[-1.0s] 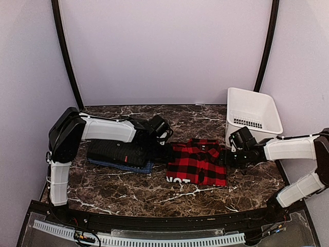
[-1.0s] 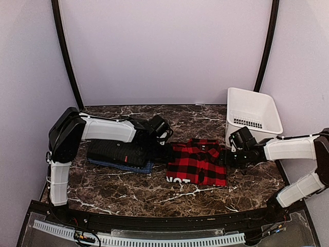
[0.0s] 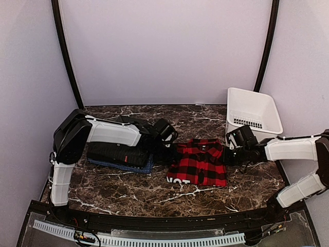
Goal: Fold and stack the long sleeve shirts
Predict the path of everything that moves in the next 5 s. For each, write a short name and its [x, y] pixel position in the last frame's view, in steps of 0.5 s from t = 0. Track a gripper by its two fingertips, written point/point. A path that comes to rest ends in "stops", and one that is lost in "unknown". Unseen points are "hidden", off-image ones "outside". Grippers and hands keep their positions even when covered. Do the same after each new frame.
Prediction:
red and black plaid shirt: [197, 163] [196, 152] [182, 132] [137, 125] [118, 129] [119, 136] [121, 136] [121, 137] [120, 138] [120, 140] [120, 141]
robot's left gripper: [176, 163]/[177, 163] [173, 149]/[174, 149] [160, 130]/[161, 130] [122, 115]/[123, 114] [104, 117]/[105, 117] [95, 134]/[102, 132] [89, 119]/[100, 117] [99, 127]/[109, 124] [106, 127]/[117, 123] [135, 133]/[147, 131] [162, 142]/[176, 141]
robot's right gripper: [219, 159]/[219, 159] [215, 146]/[216, 146] [195, 122]/[196, 123] [149, 117]/[149, 117] [130, 123]/[131, 123] [150, 135]/[159, 138] [151, 126]/[160, 127] [123, 144]/[128, 143] [129, 162]/[134, 160] [156, 134]/[173, 130] [183, 114]/[204, 114]

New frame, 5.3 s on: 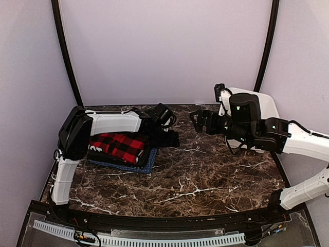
red and black plaid shirt: [120, 142] [119, 140] [102, 140] [87, 145] [78, 146] stops
black pinstriped shirt: [121, 146] [120, 145] [105, 146] [88, 151] [80, 152] stops
blue checked shirt: [124, 151] [123, 151] [108, 151] [91, 156] [84, 157] stops
robot's left gripper: [165, 146]/[179, 146] [158, 144]/[172, 142] [143, 141]/[157, 139] [126, 148]/[140, 145] [115, 149]/[129, 146] [113, 149]/[127, 147] [117, 148]/[131, 146] [140, 130]/[156, 129] [135, 109]/[151, 108] [130, 112]/[146, 111] [129, 111]/[145, 110]
robot's right gripper: [191, 115]/[212, 115] [193, 118]/[215, 118] [192, 119]/[214, 119] [189, 123]/[210, 122] [189, 125]/[210, 124] [188, 125]/[210, 125] [186, 128]/[208, 127] [187, 126]/[208, 125] [202, 109]/[224, 111] [205, 111]/[227, 112] [206, 110]/[228, 111]

